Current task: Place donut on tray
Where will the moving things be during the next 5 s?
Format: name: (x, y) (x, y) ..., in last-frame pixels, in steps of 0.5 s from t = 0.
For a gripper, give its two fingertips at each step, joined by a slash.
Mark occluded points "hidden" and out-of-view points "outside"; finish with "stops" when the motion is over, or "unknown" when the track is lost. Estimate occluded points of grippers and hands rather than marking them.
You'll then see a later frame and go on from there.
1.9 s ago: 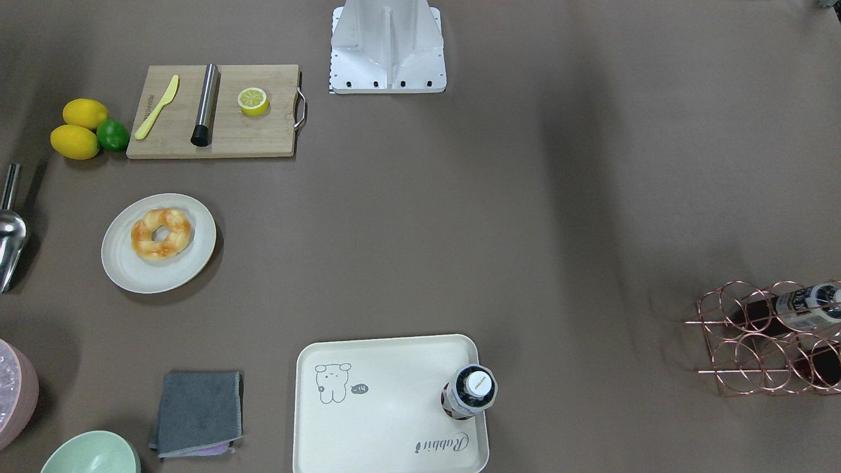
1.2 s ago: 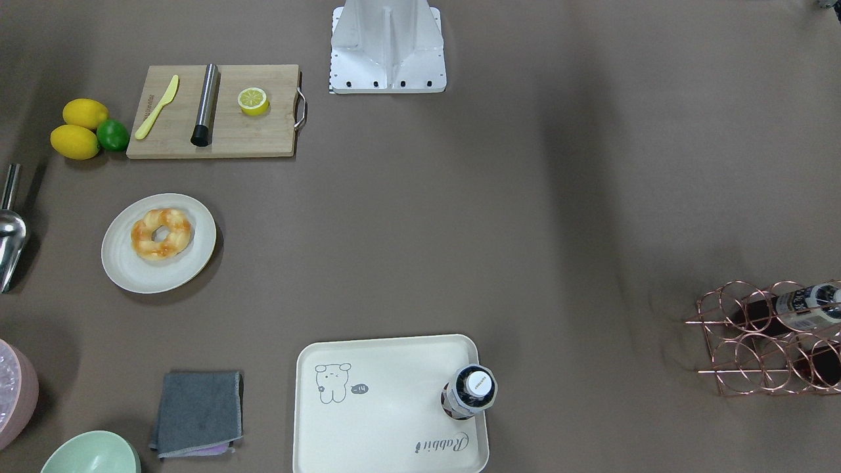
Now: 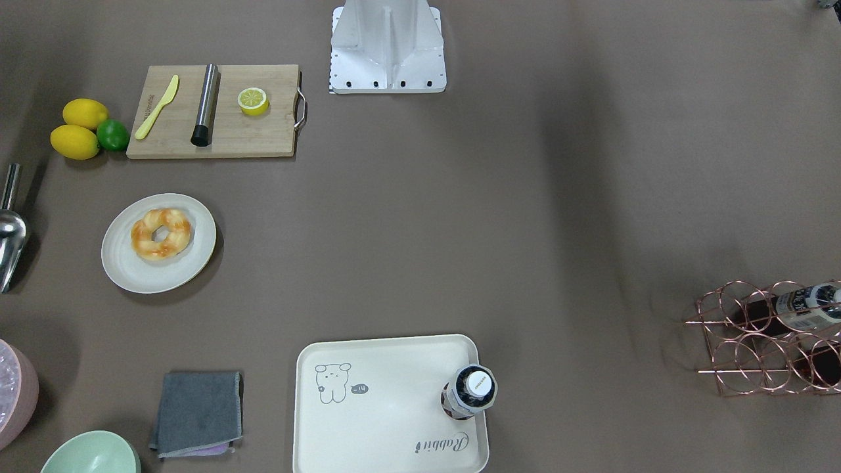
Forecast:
white round plate: (159, 243) (159, 243) (159, 243) (159, 243) (159, 243) (159, 243) (162, 242) (165, 241) (168, 242) (175, 275) (222, 317)
golden glazed donut: (160, 234) (160, 234) (160, 234) (160, 234) (160, 234) (160, 234) (163, 233) (167, 231) (170, 231) (178, 261) (224, 301)
black robot gripper: outside outside outside outside outside (104, 218)/(101, 222) (109, 219)/(106, 223) (115, 221)/(112, 225) (121, 223)/(117, 227) (126, 250)/(122, 254) (180, 286)/(176, 288)

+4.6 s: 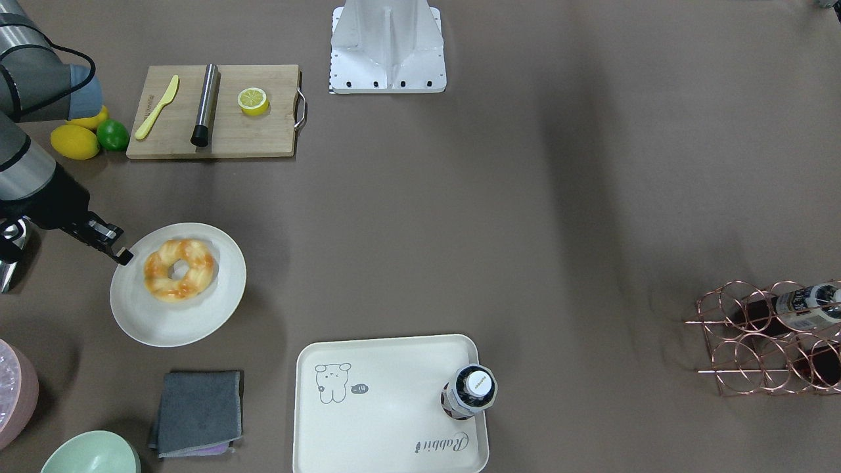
white round plate: (177, 285) (240, 330) (303, 375) (360, 416) stops
golden glazed donut: (180, 269) (242, 314) (304, 359) (361, 401) stops
black robot gripper: (127, 258)/(124, 261) (200, 297)/(196, 299) (273, 337)/(269, 336) (340, 373)/(336, 370) (335, 366)/(329, 367) (230, 319)/(224, 323) (93, 260)/(88, 266) outside outside outside outside

